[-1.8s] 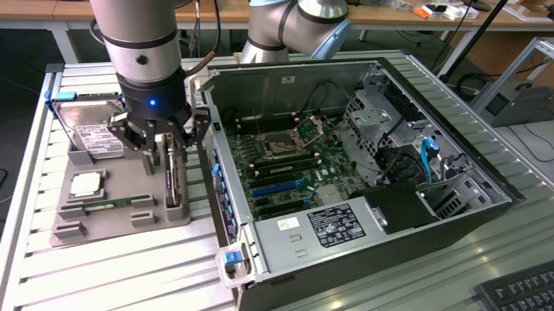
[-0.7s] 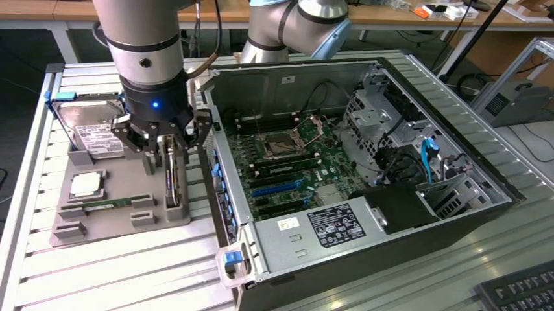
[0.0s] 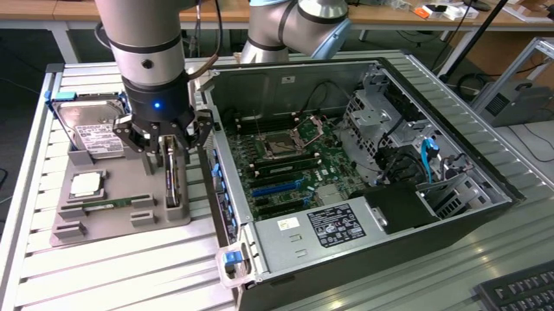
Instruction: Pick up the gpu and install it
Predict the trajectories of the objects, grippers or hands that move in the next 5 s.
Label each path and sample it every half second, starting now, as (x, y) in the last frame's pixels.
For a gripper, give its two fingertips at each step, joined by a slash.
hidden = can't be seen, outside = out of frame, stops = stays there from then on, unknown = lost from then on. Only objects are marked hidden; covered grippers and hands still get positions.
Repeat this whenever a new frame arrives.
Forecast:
gripper: (186, 160)/(162, 162) (184, 159)/(160, 162) (182, 159)/(158, 161) (180, 160)/(157, 162) (179, 159)/(156, 161) (179, 160)/(155, 163) (179, 162)/(156, 165) (179, 164)/(156, 167) (179, 165)/(156, 167) (175, 165)/(160, 167) (173, 166)/(163, 167)

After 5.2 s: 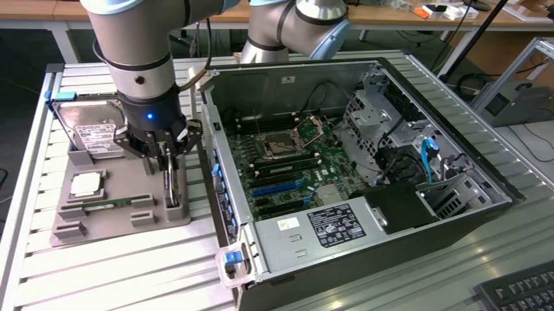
gripper: (173, 166)/(163, 167) (173, 166)/(163, 167) (173, 166)/(163, 167) (172, 163)/(162, 164) (171, 159)/(161, 161) (171, 157)/(161, 158) stops

